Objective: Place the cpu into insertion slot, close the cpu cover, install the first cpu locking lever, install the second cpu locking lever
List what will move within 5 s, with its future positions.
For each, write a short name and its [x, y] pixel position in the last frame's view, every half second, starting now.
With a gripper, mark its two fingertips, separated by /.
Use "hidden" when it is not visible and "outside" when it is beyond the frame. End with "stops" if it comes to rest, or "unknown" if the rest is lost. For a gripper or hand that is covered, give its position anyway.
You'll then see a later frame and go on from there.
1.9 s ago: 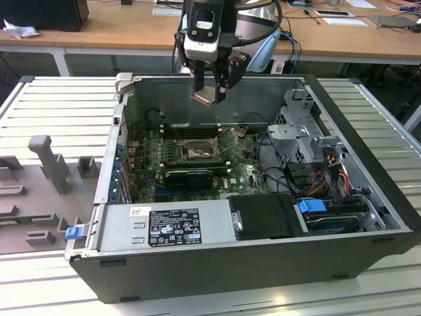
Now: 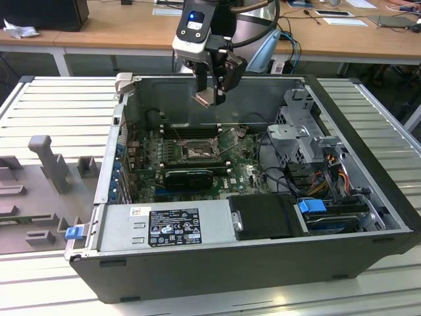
gripper: [218, 113]/[203, 101] [218, 113]/[203, 101] [218, 113]/[203, 101] [218, 114]/[204, 101] [218, 114]/[204, 102] [218, 116]/[205, 103] [217, 118]/[206, 105] [217, 119]/[206, 105] [217, 119]/[207, 106] stops

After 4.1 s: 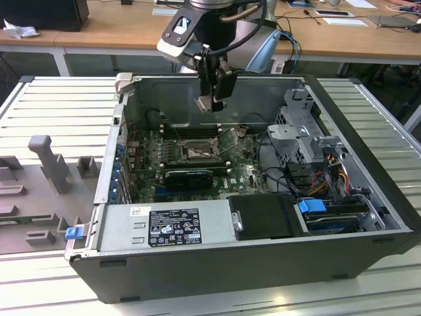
silver cpu chip: [210, 103] [210, 104] [211, 104] [211, 105] [211, 106] [211, 110] [210, 114] [210, 115] [210, 116] [209, 119] [209, 122]
gripper: [217, 119]/[207, 106] [216, 121]/[208, 107] [216, 122]/[209, 108] [215, 123]/[210, 108] [215, 124]/[210, 110] [214, 129]/[211, 115] [213, 131]/[210, 117] [213, 132]/[210, 117] [212, 133]/[210, 118] [212, 134]/[211, 120] [211, 137]/[211, 122]

